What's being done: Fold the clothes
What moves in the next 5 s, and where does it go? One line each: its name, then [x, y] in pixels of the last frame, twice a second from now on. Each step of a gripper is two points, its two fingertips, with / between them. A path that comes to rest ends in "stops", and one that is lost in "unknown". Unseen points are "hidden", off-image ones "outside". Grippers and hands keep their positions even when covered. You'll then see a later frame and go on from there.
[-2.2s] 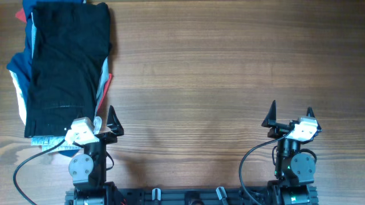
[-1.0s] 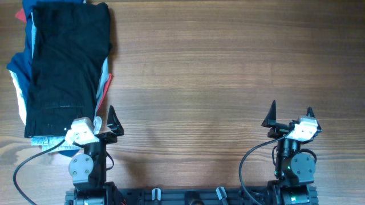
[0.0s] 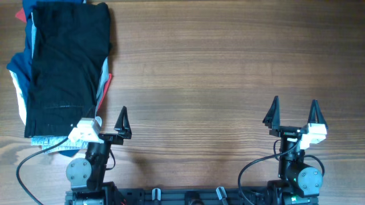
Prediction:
robot's left gripper: [90, 105]/[121, 106] [86, 85]/[117, 83] [93, 72]/[121, 66] [66, 91]/[90, 75] [18, 120]/[33, 95] [26, 115]/[36, 103] [29, 114]/[33, 109] [11, 110]/[28, 94] [28, 95]/[38, 87] [27, 96]/[43, 83] [26, 97]/[39, 87]
robot's right gripper: [279, 97]/[314, 100] [267, 59]/[304, 56] [231, 30]/[259, 23] [227, 34]/[252, 30] stops

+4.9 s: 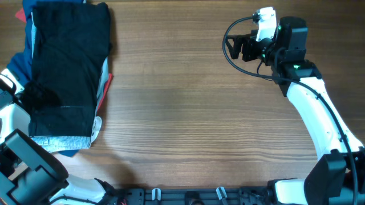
black shorts: [67, 68] [67, 68] [68, 68] [76, 67] [82, 67] [83, 67] [83, 67] [83, 67] [84, 67] [87, 65] [120, 63]
robot's left gripper: [24, 96]/[38, 85] [32, 93]/[33, 92] [51, 68]/[51, 68] [198, 37]/[198, 37] [242, 59]/[242, 59] [168, 37]/[195, 35] [78, 64]/[107, 48] [70, 73]/[96, 54] [64, 77]/[90, 57] [63, 79]/[90, 60] [63, 80]/[90, 60]
robot's right gripper: [227, 37]/[252, 31] [227, 36]/[252, 31] [228, 30]/[254, 24] [287, 20]/[309, 28] [292, 29]/[313, 39] [245, 34]/[265, 33] [183, 74]/[199, 66] [150, 96]/[164, 78] [138, 109]/[147, 90] [149, 99]/[149, 99] [209, 69]/[209, 68]

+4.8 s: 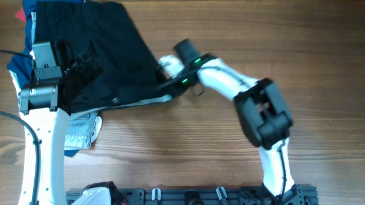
black shorts: [91, 62] [164, 63] [191, 67] [191, 67] [191, 67] [191, 67] [199, 67] [219, 65] [235, 64] [244, 67] [248, 68]
robot's left gripper: [63, 80]/[90, 60] [64, 78]/[91, 58] [79, 77]/[105, 60] [97, 72]/[124, 59] [106, 74]/[134, 62] [106, 74]/[134, 62] [106, 71]/[134, 60] [107, 70]/[135, 58] [116, 73]/[143, 62] [144, 66]/[170, 61] [190, 91]/[212, 92]
robot's right gripper: [172, 86]/[172, 86] [256, 64]/[256, 64] [265, 56]/[279, 58] [219, 13]/[242, 3] [217, 27]/[235, 19] [222, 27]/[227, 25] [238, 27]/[238, 27] [283, 23]/[283, 23] [304, 43]/[305, 44] [325, 49]/[345, 65] [308, 22]/[331, 34]

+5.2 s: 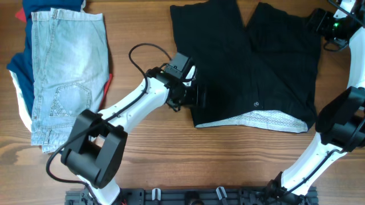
black shorts: [248, 68] [248, 68] [244, 69] [227, 70] [218, 73] [218, 73] [218, 73] [218, 73] [220, 74] [223, 75] [223, 75]
robot's left gripper: [188, 99]/[210, 99] [191, 108]/[207, 107] [188, 102]/[189, 102] [140, 73]/[141, 72] [123, 73]/[146, 66] [145, 69]/[171, 66] [144, 70]/[170, 67] [145, 71]/[171, 68] [145, 71]/[171, 68] [152, 69]/[178, 68] [153, 69]/[179, 68]
robot's right gripper: [306, 22]/[329, 34] [306, 23]/[329, 34] [306, 23]/[329, 34] [298, 21]/[322, 31] [263, 3]/[287, 4] [224, 14]/[244, 13] [225, 14]/[240, 15] [230, 17]/[235, 18] [251, 26]/[251, 26] [298, 34]/[302, 37] [239, 15]/[257, 15]

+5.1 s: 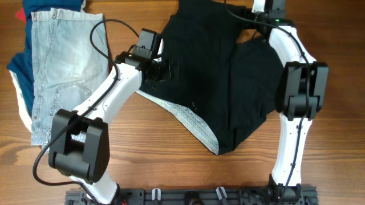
black shorts: [223, 75] [223, 75] [223, 75] [227, 75] [241, 75] [263, 76] [263, 76] [263, 75] [261, 74] [256, 73] [244, 70]
robot's left gripper: [153, 69]/[179, 68] [153, 69]/[179, 68] [153, 69]/[179, 68] [153, 69]/[179, 68] [153, 68]/[179, 67] [167, 58]/[193, 58] [165, 31]/[190, 29] [167, 41]/[190, 42] [188, 43]/[188, 43] [171, 39]/[171, 39] [127, 29]/[145, 32]
robot's right gripper: [234, 14]/[253, 13] [234, 15]/[252, 15] [234, 22]/[249, 24] [231, 26]/[233, 27] [274, 34]/[274, 34] [301, 47]/[303, 49] [307, 18]/[327, 31] [290, 12]/[311, 23] [287, 11]/[308, 22] [285, 16]/[306, 27] [281, 6]/[305, 12]

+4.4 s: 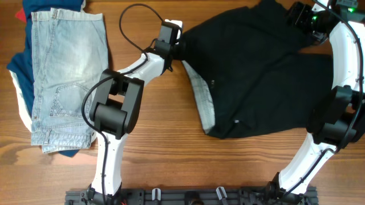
black shorts: [259, 73] [247, 71] [235, 68] [222, 65] [222, 66] [228, 72] stops
robot's left gripper: [178, 41]/[178, 41] [136, 27]/[141, 28] [139, 40]/[165, 43] [155, 50]/[182, 50] [156, 51]/[183, 51] [155, 55]/[182, 54] [147, 58]/[174, 56] [149, 54]/[177, 51] [155, 83]/[181, 73] [159, 65]/[183, 67] [167, 72]/[188, 78]
robot's right gripper: [285, 16]/[306, 27] [280, 9]/[304, 16] [273, 18]/[294, 21] [271, 26]/[284, 29] [278, 36]/[278, 37] [297, 55]/[298, 56] [295, 39]/[318, 53] [293, 31]/[310, 47] [285, 57]/[311, 75] [290, 50]/[316, 69] [291, 49]/[317, 67]

